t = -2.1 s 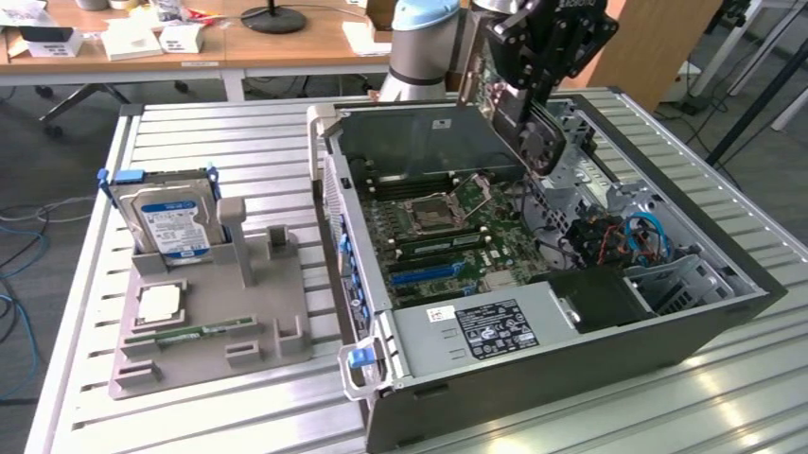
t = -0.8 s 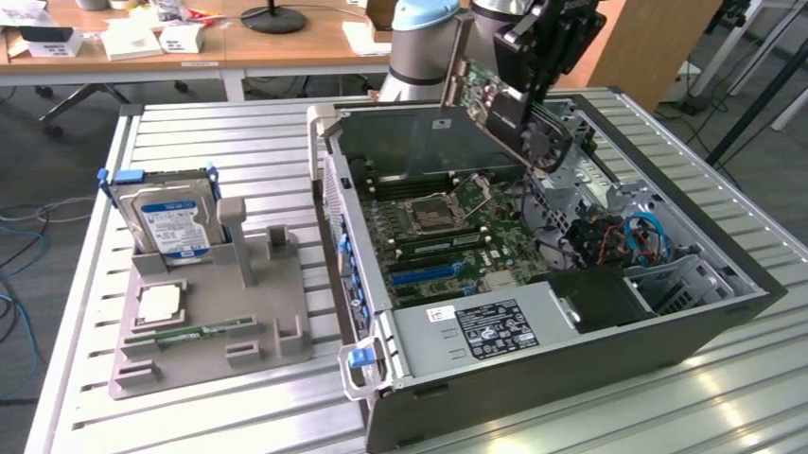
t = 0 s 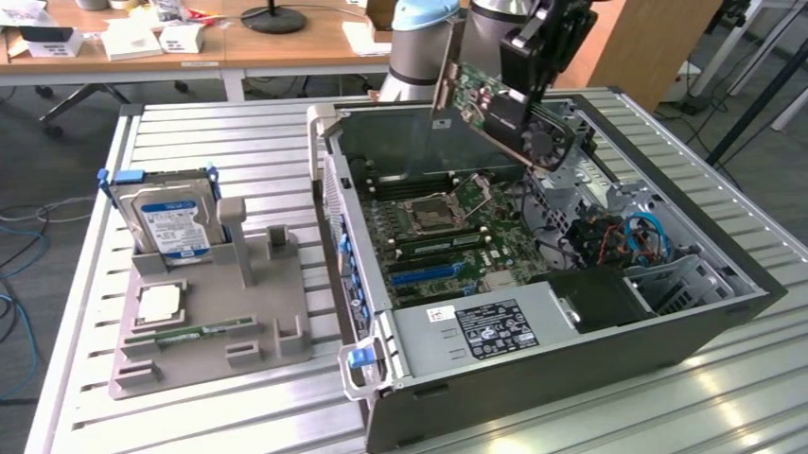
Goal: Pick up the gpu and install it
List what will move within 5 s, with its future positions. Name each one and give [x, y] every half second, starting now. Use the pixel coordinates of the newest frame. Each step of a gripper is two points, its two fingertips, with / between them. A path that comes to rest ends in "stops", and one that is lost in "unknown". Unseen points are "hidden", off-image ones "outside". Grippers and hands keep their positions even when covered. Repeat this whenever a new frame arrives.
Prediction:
green graphics card with black cooler: [502, 116] [501, 116] [499, 117] [498, 117] [496, 117] [494, 118] [493, 119] [492, 121] stops

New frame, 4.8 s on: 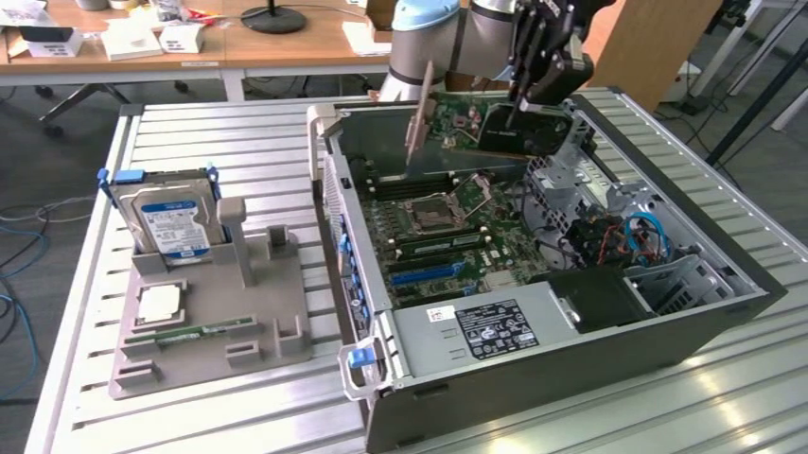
green graphics card with black cooler: [489, 125] [487, 127] [486, 129] [486, 131] [486, 133] [485, 135] [484, 139] [480, 145] [477, 151] [474, 156] [472, 161]
gripper: [509, 119]/[513, 129] [508, 120]/[514, 129] [508, 121]/[514, 130] [507, 122]/[514, 131] [507, 124]/[514, 134] [506, 126]/[513, 136] [503, 128]/[510, 138] [499, 134]/[506, 143] [496, 140]/[502, 150] [493, 145]/[499, 155] [490, 150]/[496, 159]

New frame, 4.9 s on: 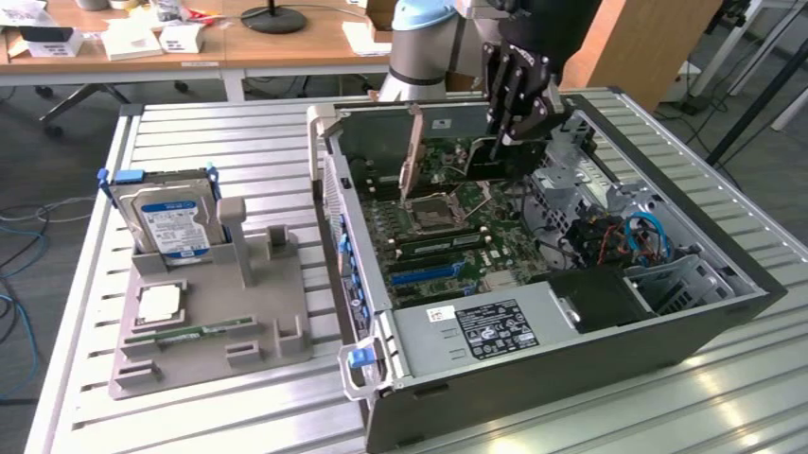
green graphics card with black cooler: [472, 160] [469, 165] [467, 169] [464, 172] [462, 175] [460, 178] [458, 181] [455, 184] [454, 186] stops
gripper: [491, 149]/[497, 158] [488, 153]/[494, 162] [486, 157]/[492, 166] [484, 160]/[490, 170] [482, 163]/[487, 172] [480, 166]/[485, 176] [478, 170]/[484, 179] [476, 173]/[482, 182] stops

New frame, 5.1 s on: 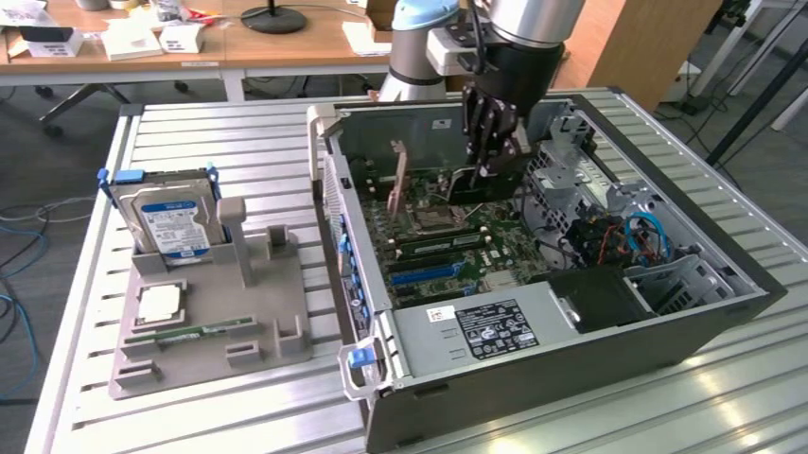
green graphics card with black cooler: [451, 190] [450, 193] [449, 195] [449, 197] [449, 201] [448, 205] [447, 209] [447, 213] [446, 217] [445, 222] [445, 226]
gripper: [471, 177]/[477, 186] [470, 180]/[475, 189] [469, 182]/[474, 191] [470, 184]/[475, 193] [469, 187]/[475, 196] [468, 192]/[473, 201] [466, 197]/[471, 206] [466, 198]/[472, 208] [467, 202]/[472, 211] [466, 207]/[471, 216] [464, 211]/[470, 221]

